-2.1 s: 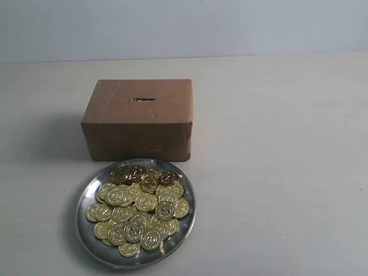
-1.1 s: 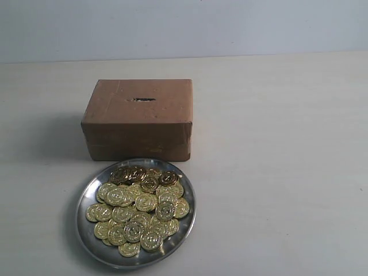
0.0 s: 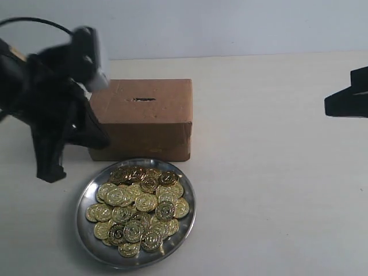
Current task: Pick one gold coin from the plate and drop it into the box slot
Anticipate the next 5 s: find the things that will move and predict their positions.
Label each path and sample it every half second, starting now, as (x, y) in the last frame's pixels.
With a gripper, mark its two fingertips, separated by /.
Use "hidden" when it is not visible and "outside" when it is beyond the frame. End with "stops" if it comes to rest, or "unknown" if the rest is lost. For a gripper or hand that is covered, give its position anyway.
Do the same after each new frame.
robot's left gripper: (107, 144)/(107, 145) (116, 177)/(108, 187) (125, 171)/(99, 195) (129, 178)/(102, 200) (134, 182)/(108, 205) (132, 185)/(107, 208) (133, 186)/(108, 208) (124, 184)/(101, 203) (117, 178)/(94, 196) (118, 173)/(96, 192) (118, 168)/(96, 187)
robot's right gripper: (326, 107)/(326, 107) (315, 108)/(315, 108) stops

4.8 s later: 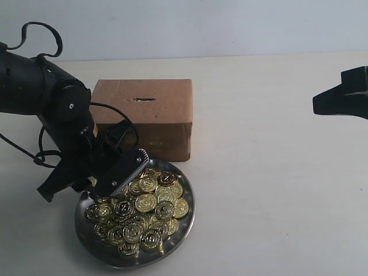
robot's left gripper: (117, 170)/(95, 189) (118, 170)/(97, 189) (119, 171)/(97, 189) (119, 172)/(97, 190) (120, 174)/(97, 192) (120, 173)/(97, 191) (122, 174)/(99, 193) (122, 175)/(99, 193) (121, 177)/(101, 192) (120, 179)/(100, 194) (120, 173)/(101, 188)

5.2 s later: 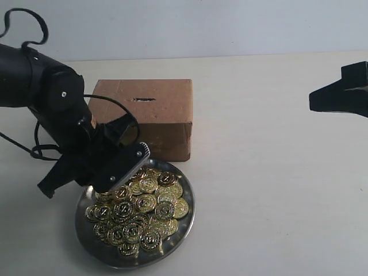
gold coin: hidden hidden (126, 145) (140, 139) (148, 136) (149, 115) (150, 80) (148, 74) (144, 88) (141, 99) (141, 101)
robot's left gripper: (120, 166)/(101, 183) (122, 123)/(109, 147) (128, 130)/(116, 158) (143, 122)/(136, 151) (150, 120)/(145, 149) (155, 118)/(149, 146) (91, 84)/(95, 117) (54, 164)/(54, 164) (55, 172)/(55, 173) stops
robot's right gripper: (308, 103)/(309, 103) (225, 116)/(226, 116) (137, 134)/(160, 141) (129, 128)/(157, 138) (137, 128)/(156, 135) (147, 131)/(148, 131) (166, 82)/(166, 82) (149, 52)/(149, 52) (138, 81)/(138, 81) (138, 90)/(138, 90) (138, 91)/(139, 91)

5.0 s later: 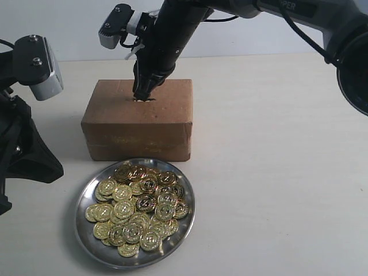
robot's left gripper: (55, 172)/(55, 172) (60, 164)/(60, 164) outside outside outside outside outside outside stops
robot's right gripper: (138, 91)/(139, 91) (138, 87)/(140, 84) outside outside outside (365, 152)/(366, 152) (365, 152)/(366, 152) (356, 169)/(356, 169) (356, 169)/(356, 169) outside outside

